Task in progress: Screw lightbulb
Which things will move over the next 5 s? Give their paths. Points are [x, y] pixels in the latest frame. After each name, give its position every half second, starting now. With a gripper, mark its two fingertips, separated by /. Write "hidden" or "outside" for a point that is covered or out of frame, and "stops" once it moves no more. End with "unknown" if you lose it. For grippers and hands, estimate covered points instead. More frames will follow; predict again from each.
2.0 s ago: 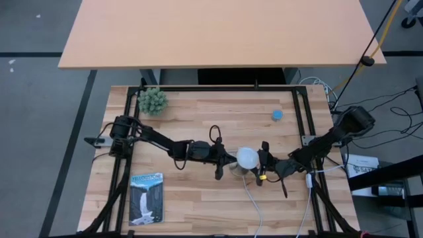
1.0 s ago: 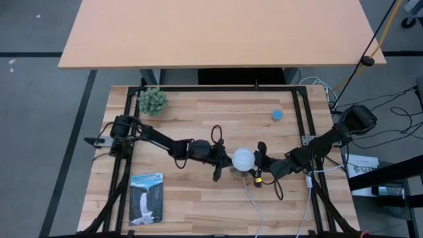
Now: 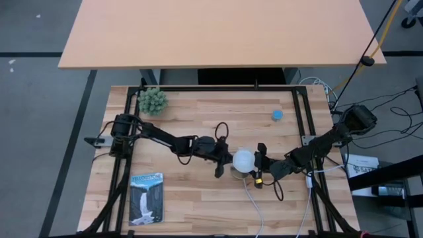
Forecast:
robot's left gripper: [238, 162]/[238, 162] [235, 168]/[235, 168] [238, 167]/[238, 167] [236, 161]/[236, 161] [237, 167]/[237, 167] [239, 165]/[239, 165] [238, 157]/[238, 157] [231, 171]/[231, 171] [241, 180]/[241, 180] [241, 167]/[241, 167] [238, 159]/[238, 159]

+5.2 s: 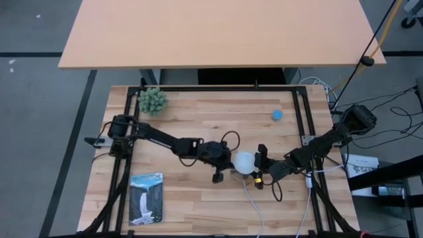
robot's left gripper: [235, 167]/[235, 167] [239, 165]/[239, 165] [239, 157]/[239, 157] [239, 170]/[239, 170] [240, 153]/[240, 153] [240, 168]/[240, 168] [238, 156]/[238, 156] [239, 164]/[239, 164] [237, 167]/[237, 167] [237, 158]/[237, 158] [236, 162]/[236, 162]

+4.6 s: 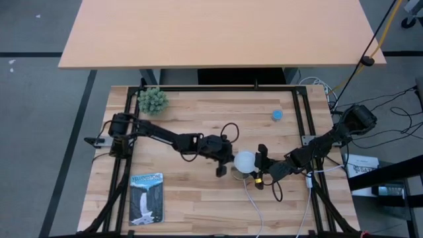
white lightbulb: [245, 163] [246, 161] [246, 161] [246, 161] [246, 161] [245, 161] [245, 161] [246, 163] [246, 172] stops
round lamp base with white cord: [241, 171] [241, 170] [241, 170] [241, 170] [241, 170] [241, 170] [241, 170] [242, 173] [242, 179] stops
robot's left gripper: [237, 160]/[237, 160] [236, 162]/[236, 162] [235, 163]/[235, 163] [236, 174]/[236, 174] [241, 174]/[241, 174] [242, 172]/[242, 172] [242, 168]/[242, 168] [240, 169]/[240, 169] [238, 162]/[238, 162] [233, 167]/[233, 167] [237, 177]/[237, 177]
robot's right gripper: [242, 171]/[243, 162] [245, 169]/[246, 160] [253, 169]/[254, 161] [254, 159]/[254, 159] [255, 157]/[255, 157] [246, 157]/[246, 157] [240, 159]/[240, 159] [242, 163]/[242, 163] [248, 168]/[248, 168] [259, 170]/[259, 170] [255, 169]/[255, 169]

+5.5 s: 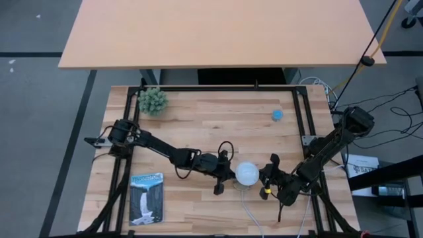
robot's left gripper: [238, 178]/[238, 178] [241, 185]/[241, 185] [242, 180]/[242, 180] [240, 177]/[240, 177] [240, 181]/[240, 181] [241, 171]/[241, 171] [241, 181]/[241, 181] [241, 172]/[241, 172] [243, 179]/[243, 179] [242, 166]/[242, 166] [233, 178]/[233, 178]
robot's right gripper: [251, 172]/[251, 172] [250, 171]/[250, 171] [249, 172]/[249, 172] [250, 179]/[250, 179] [250, 174]/[250, 174] [250, 184]/[250, 184] [250, 175]/[250, 175] [252, 186]/[252, 186] [252, 174]/[252, 174] [252, 186]/[252, 186] [252, 186]/[252, 186]

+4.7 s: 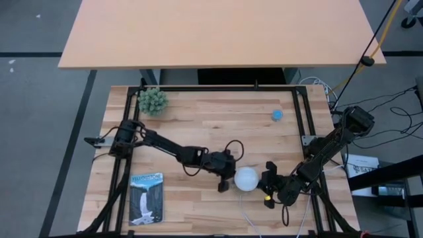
white lightbulb: [246, 179] [246, 179] [245, 168] [244, 157] [243, 151] stops
round lamp base with white cord: [243, 184] [243, 184] [242, 175] [241, 166] [240, 160] stops
robot's left gripper: [239, 176]/[239, 176] [233, 183]/[233, 183] [233, 186]/[233, 186] [234, 171]/[234, 171] [226, 165]/[226, 165] [227, 155]/[227, 155] [226, 143]/[226, 143] [228, 139]/[228, 139] [232, 142]/[232, 142] [242, 145]/[242, 145] [238, 153]/[238, 153]
robot's right gripper: [252, 186]/[252, 186] [252, 187]/[252, 187] [246, 187]/[246, 187] [244, 170]/[244, 170] [274, 169]/[274, 169] [276, 149]/[276, 149] [272, 150]/[272, 150] [258, 162]/[258, 162] [242, 166]/[242, 166] [242, 159]/[242, 159] [242, 159]/[242, 159]

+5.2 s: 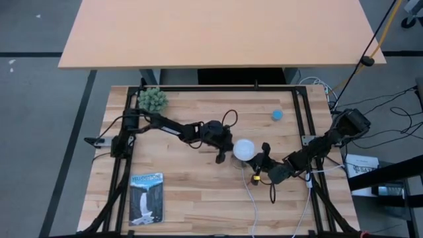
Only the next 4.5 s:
white lightbulb: [244, 150] [245, 151] [245, 152] [245, 153] [247, 159] [243, 163] [243, 163] [243, 163] [242, 167] [241, 170]
round lamp base with white cord: [240, 160] [241, 160] [241, 161] [241, 162] [243, 167] [240, 169] [239, 170] [239, 170] [239, 174] [239, 177]
robot's left gripper: [237, 150]/[237, 150] [240, 152]/[240, 152] [239, 154]/[239, 154] [241, 154]/[241, 154] [239, 161]/[239, 161] [239, 159]/[239, 159] [241, 158]/[241, 158] [242, 158]/[242, 158] [241, 161]/[241, 161] [239, 161]/[239, 161]
robot's right gripper: [243, 159]/[243, 159] [243, 159]/[243, 159] [253, 156]/[253, 156] [246, 159]/[246, 159] [249, 151]/[249, 151] [248, 164]/[248, 164] [247, 170]/[247, 170] [245, 171]/[245, 171] [243, 164]/[243, 164] [247, 155]/[247, 155]

